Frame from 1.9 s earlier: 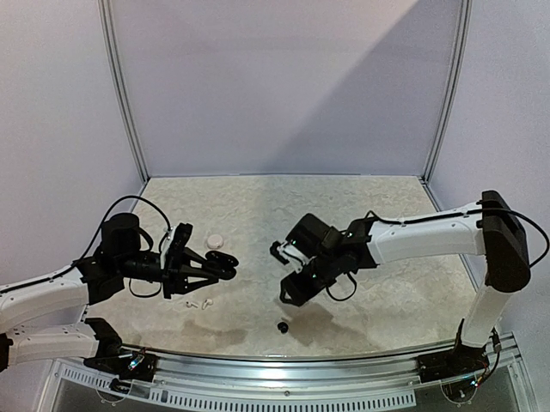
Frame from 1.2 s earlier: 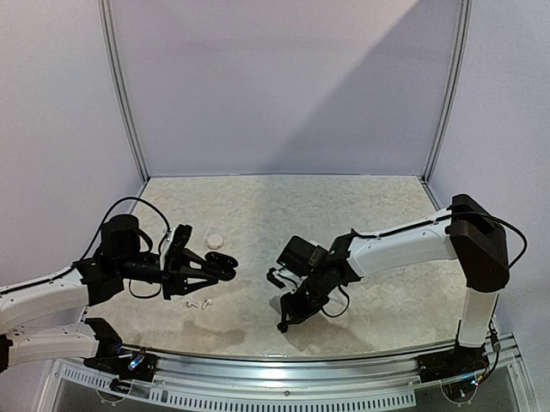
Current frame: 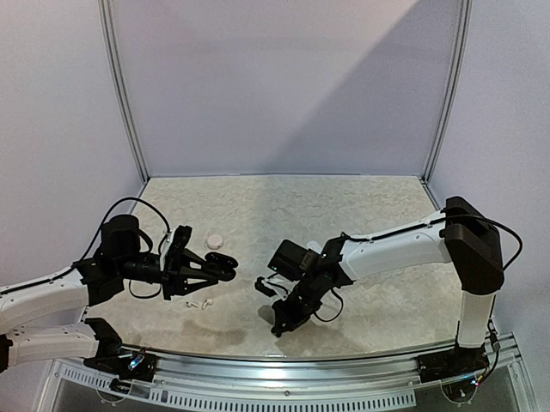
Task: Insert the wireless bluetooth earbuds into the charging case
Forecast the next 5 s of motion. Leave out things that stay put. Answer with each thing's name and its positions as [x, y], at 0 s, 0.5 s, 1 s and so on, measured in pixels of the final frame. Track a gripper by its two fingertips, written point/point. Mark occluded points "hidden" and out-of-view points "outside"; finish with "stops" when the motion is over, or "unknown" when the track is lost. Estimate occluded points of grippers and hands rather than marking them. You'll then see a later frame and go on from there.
black earbud: [278, 333] [266, 304] [236, 256] [228, 257] [228, 269] hidden hidden hidden hidden hidden hidden
black charging case: [221, 266] [220, 265] [220, 267] [220, 267] [219, 266] [219, 262] [220, 262] [220, 263] [219, 264] [230, 258] [289, 243]
robot's left gripper: [218, 270]/[217, 279] [217, 268]/[217, 277] [217, 271]/[216, 280] [217, 271]/[216, 280] [218, 270]/[217, 279] [219, 267]/[218, 276] [219, 264]/[218, 274] [219, 264]/[218, 273] [219, 263]/[218, 272] [219, 266]/[218, 275] [207, 225]/[222, 252]
robot's right gripper: [278, 331]/[278, 331] [268, 303]/[269, 303] [243, 246]/[244, 245] [233, 266]/[233, 265] [232, 270]/[232, 269] [230, 271]/[230, 263] [231, 268]/[233, 254] [230, 229]/[236, 214] [221, 268]/[224, 256] [223, 267]/[224, 261] [292, 238]/[297, 236]

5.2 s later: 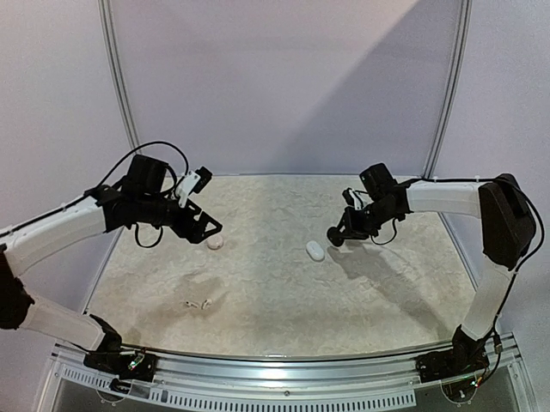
black charging case: [335, 236] [340, 243] stops
pink charging case: [215, 241] [215, 241] [215, 241] [214, 241] [214, 240] [212, 236] [213, 228] [215, 227] [217, 227] [216, 224] [209, 195]
robot's left gripper: [199, 212]/[220, 228] [194, 227]/[213, 240] [203, 234]/[217, 247] [207, 239]/[217, 248] [209, 237]/[217, 246] [207, 218]/[213, 230] [213, 212]/[213, 234] [214, 215]/[215, 239] [217, 214]/[218, 237] [216, 210]/[219, 249] [197, 207]/[196, 237]
robot's right gripper: [334, 235]/[339, 236] [339, 243]/[352, 249] [341, 233]/[368, 238] [344, 220]/[370, 225] [341, 222]/[368, 226] [329, 202]/[353, 208] [237, 183]/[256, 185] [218, 215]/[233, 214] [214, 227]/[224, 226] [218, 232]/[224, 231] [219, 202]/[220, 195]

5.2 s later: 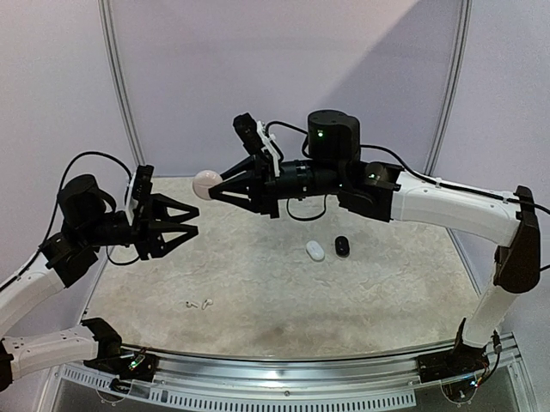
pink charging case: [207, 185] [203, 194] [202, 197] [203, 199] [204, 207] [205, 215] [200, 209] [179, 195] [161, 203] stops
robot's left gripper: [197, 211]/[196, 229] [202, 200]/[201, 214] [205, 202]/[203, 212] [205, 205]/[204, 211] [205, 210]/[205, 217] [205, 223]/[205, 232] [205, 219]/[206, 226] [173, 198]/[177, 200] [160, 209]/[165, 210] [164, 212]/[169, 213] [164, 212]/[169, 214]
robot's right gripper: [211, 194]/[212, 187] [206, 202]/[206, 195] [206, 205]/[206, 198] [206, 208]/[207, 200] [205, 208]/[209, 189] [206, 206]/[211, 192] [210, 195]/[216, 181] [221, 182]/[234, 179] [202, 283]/[210, 273] [208, 295]/[210, 285] [210, 302]/[211, 294]

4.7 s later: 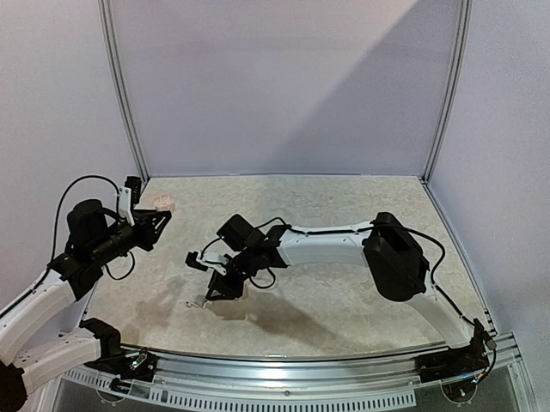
pink charging case: [163, 204] [163, 204] [163, 204] [163, 204] [165, 205] [170, 207] [173, 209] [174, 209] [174, 209] [177, 211] [186, 218]
pink earbud: [207, 303] [207, 303] [206, 304] [205, 303] [215, 307] [265, 317] [296, 334] [294, 332] [293, 322] stops
robot's left gripper: [164, 212]/[169, 214] [164, 212]/[169, 214] [164, 212]/[169, 214] [164, 212]/[169, 214] [165, 213]/[170, 214] [170, 215]/[174, 217] [173, 217]/[178, 220] [174, 217]/[178, 220] [174, 218]/[178, 221] [175, 218]/[179, 221] [187, 227]/[190, 231]
robot's right gripper: [209, 299]/[211, 289] [210, 303]/[211, 296] [209, 306]/[209, 299] [209, 305]/[209, 300] [216, 307]/[216, 303] [268, 313]/[268, 310] [307, 334]/[308, 330] [299, 330]/[301, 325] [291, 321]/[296, 310] [290, 290]/[304, 278] [291, 301]/[311, 301]

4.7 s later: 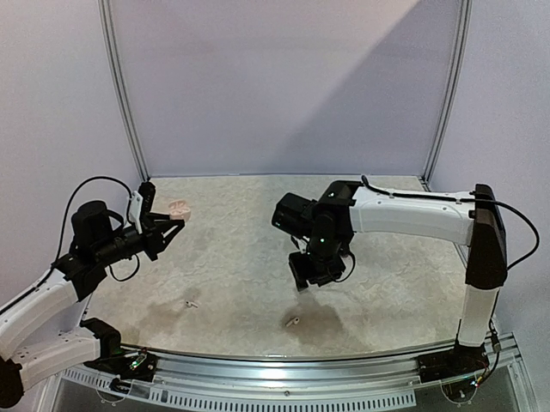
pink charging case: [179, 211] [192, 224] [194, 234] [198, 258] [198, 265] stops
robot's left gripper: [179, 219]/[183, 223] [191, 231]/[195, 235] [195, 241]/[197, 247] [199, 264]/[199, 272] [200, 272]/[199, 280] stops
robot's right gripper: [299, 289]/[318, 284] [287, 314]/[306, 314] [289, 319]/[305, 319] [290, 319]/[304, 319] [288, 319]/[302, 318] [294, 329]/[308, 326] [288, 327]/[304, 321] [286, 320]/[297, 311] [291, 319]/[297, 313] [294, 321]/[298, 316] [296, 322]/[302, 317]

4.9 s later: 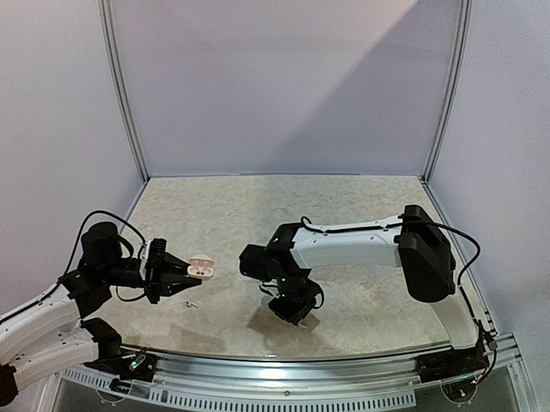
pink charging case: [201, 267] [201, 265] [200, 254] [200, 211] [195, 184] [194, 182] [195, 182] [196, 182] [183, 180] [169, 181] [162, 187]
pink earbud: [301, 324] [299, 322] [288, 297] [246, 164] [196, 168] [195, 175] [197, 180] hidden [178, 179] [172, 181] [165, 187]
robot's left gripper: [201, 272]/[201, 281] [201, 272]/[201, 280] [201, 259]/[201, 267] [202, 216]/[204, 223] [199, 189]/[200, 196] [198, 188]/[200, 194] [199, 188]/[200, 195] [199, 189]/[201, 196] [192, 186]/[195, 189] [161, 187]/[166, 188] [161, 194]/[166, 196]
robot's right gripper: [296, 322]/[302, 316] [297, 322]/[300, 319] [284, 295]/[288, 293] [243, 154]/[247, 154] [194, 160]/[198, 158] [195, 168]/[199, 166] [198, 176]/[201, 174] [195, 179]/[206, 172] [214, 163]/[229, 156] [195, 238]/[211, 229] [175, 302]/[185, 287]

